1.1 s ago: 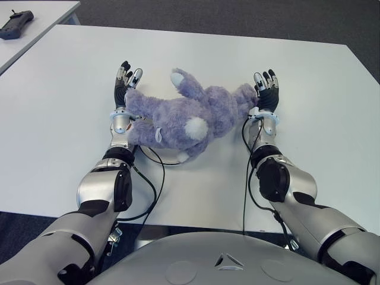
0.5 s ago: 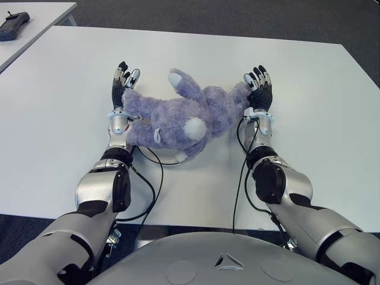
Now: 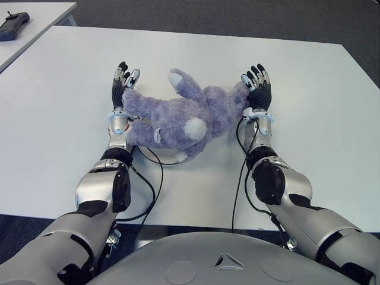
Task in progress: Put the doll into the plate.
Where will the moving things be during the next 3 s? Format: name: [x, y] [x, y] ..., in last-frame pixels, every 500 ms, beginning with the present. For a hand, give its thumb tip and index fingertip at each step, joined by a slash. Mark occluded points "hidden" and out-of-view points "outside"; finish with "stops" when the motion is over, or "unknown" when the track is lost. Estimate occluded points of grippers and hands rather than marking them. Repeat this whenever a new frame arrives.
right robot hand: [243, 75]/[252, 66] [236, 75]/[246, 66] [223, 80]/[236, 67] stops

